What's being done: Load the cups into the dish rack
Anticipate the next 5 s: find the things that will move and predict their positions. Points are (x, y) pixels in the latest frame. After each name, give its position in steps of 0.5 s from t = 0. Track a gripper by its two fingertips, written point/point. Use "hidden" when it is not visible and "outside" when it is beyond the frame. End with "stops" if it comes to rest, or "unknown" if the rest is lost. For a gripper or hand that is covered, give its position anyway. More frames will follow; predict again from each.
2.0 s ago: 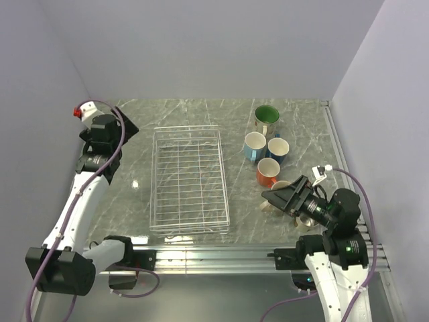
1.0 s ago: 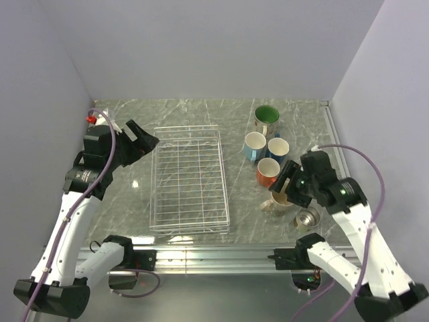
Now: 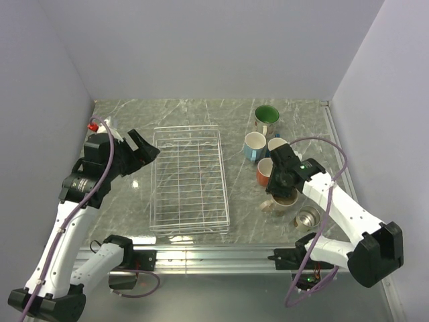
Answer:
beige patterned mug: (282, 199) (285, 201) (282, 177) (261, 154) (245, 136) (246, 137) (245, 135) (234, 139) (200, 171) (184, 172) (184, 148)
robot's left gripper: (139, 161)/(158, 150) (139, 160)/(159, 150) (156, 135)/(172, 128) (215, 152)/(224, 141) (232, 155)/(239, 142) (240, 157)/(246, 148) (243, 153)/(246, 148) (226, 149)/(230, 147) (194, 165)/(199, 163) (179, 177)/(184, 176) (181, 146)/(185, 145)
robot's right gripper: (269, 193)/(275, 195) (272, 194)/(274, 195) (275, 171)/(277, 171) (261, 148)/(262, 148) (253, 130)/(254, 131) (249, 133)/(249, 134) (252, 136)/(252, 136) (251, 140)/(253, 144) (250, 142)/(253, 146) (249, 150)/(253, 153) (251, 161)/(255, 164)

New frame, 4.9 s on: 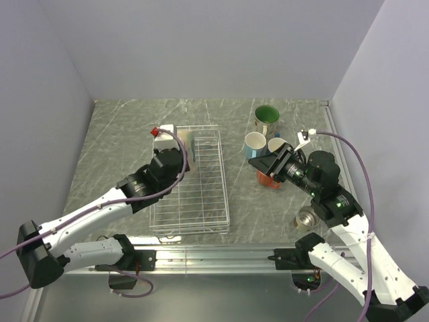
beige patterned mug: (184, 151) (188, 130) (195, 132) (194, 137) (200, 143) stops
robot's left gripper: (180, 152)/(185, 151) (186, 133)/(191, 132) (193, 135)/(197, 135) (193, 143)/(197, 143) (206, 156)/(210, 156) (194, 166)/(215, 165) (188, 151)/(210, 150) (172, 158)/(194, 155) (162, 168)/(184, 163) (165, 171)/(187, 166) (173, 172)/(194, 168)
robot's right gripper: (250, 160)/(254, 163) (266, 181)/(269, 183) (270, 194)/(273, 196) (267, 194)/(270, 196) (268, 196)/(271, 198) (271, 196)/(274, 198) (270, 186)/(276, 190) (279, 175)/(288, 180) (275, 168)/(284, 172) (276, 172)/(279, 173) (276, 174)/(276, 174)

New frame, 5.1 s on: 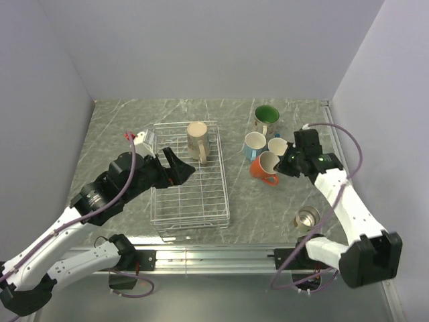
orange mug: (265, 167) (243, 143) (223, 138) (210, 138) (202, 135) (186, 140) (169, 141) (173, 144) (172, 140) stops
robot's left gripper: (174, 171)/(194, 168) (195, 162)/(208, 167) (206, 154)/(218, 160) (212, 151)/(215, 152) (206, 150)/(208, 150) (182, 154)/(186, 155) (164, 152)/(167, 152) (170, 155)/(173, 155) (165, 150)/(178, 149) (156, 136)/(174, 133) (152, 150)/(168, 145)
robot's right gripper: (276, 169)/(276, 169) (254, 143)/(254, 143) (230, 147)/(230, 147) (214, 144)/(214, 144) (210, 139)/(207, 147) (243, 154)/(243, 165) (253, 177)/(256, 187) (258, 177)/(263, 185) (262, 171)/(269, 179) (271, 146)/(280, 155) (272, 132)/(281, 138)

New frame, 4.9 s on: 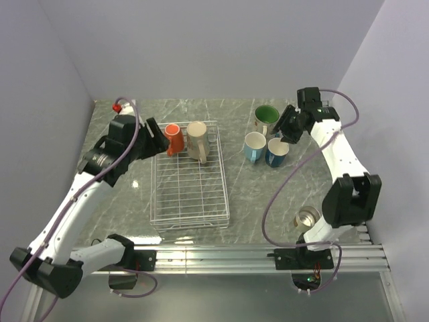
dark blue mug: (277, 150) (277, 150) (278, 152) (281, 151) (287, 150) (276, 138) (239, 131) (214, 143) (205, 143) (202, 143) (201, 142)
robot's left gripper: (153, 147)/(169, 141) (148, 157)/(164, 152) (145, 162)/(161, 157) (141, 166)/(157, 160) (142, 162)/(159, 157) (166, 154)/(180, 154) (187, 155)/(194, 155) (193, 145)/(195, 148) (194, 144)/(195, 149) (194, 144)/(195, 147) (193, 142)/(195, 144)
robot's right gripper: (272, 134)/(281, 140) (272, 132)/(280, 137) (267, 140)/(275, 145) (271, 145)/(273, 146) (279, 145)/(280, 145) (273, 134)/(274, 135) (250, 122)/(249, 122) (222, 136)/(222, 136) (213, 135)/(213, 136) (211, 137)/(210, 138) (209, 135)/(208, 136)

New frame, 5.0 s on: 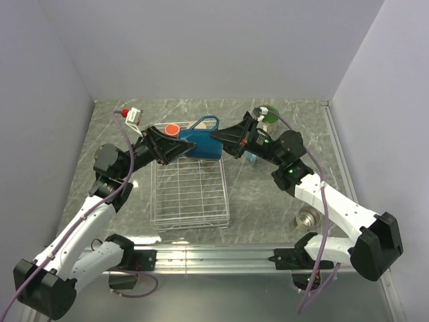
dark blue mug: (201, 142) (204, 155) (200, 159) (186, 161) (170, 168) (167, 166) (169, 169) stops
robot's left gripper: (193, 142)/(195, 144) (194, 152)/(198, 153) (187, 157)/(194, 156) (170, 159)/(184, 158) (154, 166)/(173, 163) (154, 163)/(173, 165) (157, 164)/(175, 168) (157, 161)/(179, 166) (150, 155)/(174, 156) (149, 150)/(172, 147) (145, 156)/(166, 150)
robot's right gripper: (209, 135)/(208, 135) (205, 144)/(203, 153) (209, 156)/(209, 166) (216, 163)/(217, 172) (229, 169)/(230, 177) (237, 175)/(238, 182) (238, 176)/(240, 184) (246, 170)/(249, 178) (257, 146)/(266, 153) (260, 145)/(271, 151) (263, 147)/(269, 150)

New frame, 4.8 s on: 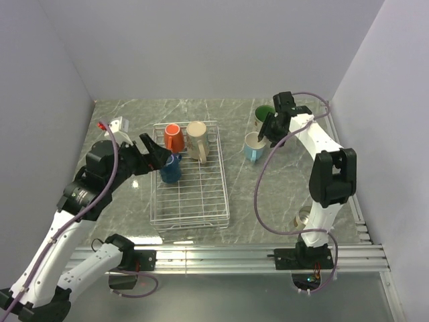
light blue mug: (255, 146) (256, 142) (255, 130) (252, 140) (251, 150) (241, 156) (234, 159) (234, 162) (224, 161) (207, 157) (206, 168)
robot's left gripper: (148, 156)/(170, 151) (145, 158)/(166, 151) (160, 150)/(178, 145) (191, 149)/(196, 147) (209, 155)/(209, 155) (222, 151)/(223, 151) (235, 149)/(236, 151) (233, 148)/(236, 150) (221, 154)/(230, 155) (198, 148)/(212, 146) (194, 157)/(214, 160)
robot's right gripper: (260, 142)/(271, 146) (266, 149)/(266, 149) (265, 133)/(265, 133) (252, 147)/(252, 148) (258, 153)/(258, 153) (246, 158)/(246, 158) (240, 160)/(240, 160) (238, 158)/(238, 159) (236, 156)/(237, 161) (238, 165)/(242, 170) (244, 174)/(249, 178)

